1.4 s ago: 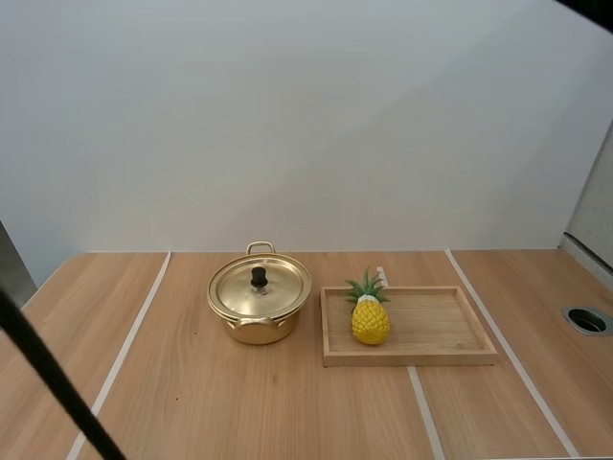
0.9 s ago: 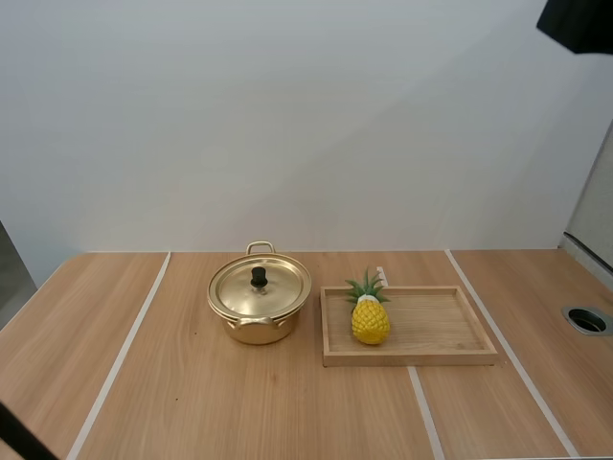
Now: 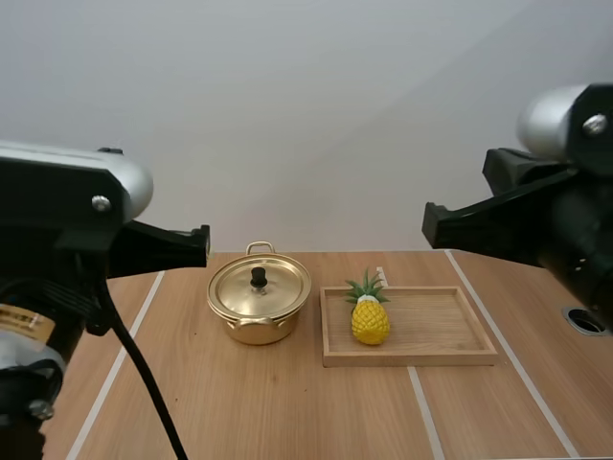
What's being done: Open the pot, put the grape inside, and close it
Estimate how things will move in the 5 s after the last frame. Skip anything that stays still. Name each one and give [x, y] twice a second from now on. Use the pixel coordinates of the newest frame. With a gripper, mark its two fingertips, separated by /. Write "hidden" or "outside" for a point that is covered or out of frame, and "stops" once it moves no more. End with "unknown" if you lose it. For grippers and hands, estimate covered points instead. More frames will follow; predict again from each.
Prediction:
robot's left gripper: [107, 157]/[107, 158] [149, 225]/[149, 225] [167, 265]/[167, 265] [179, 305]/[179, 305] [181, 311]/[181, 311] [183, 325]/[183, 325] stops
robot's right gripper: [496, 159]/[496, 159] [455, 264]/[455, 264] [447, 291]/[447, 291] [440, 330]/[440, 330] [439, 331]/[439, 331] [439, 331]/[439, 331] [437, 342]/[437, 342] stops

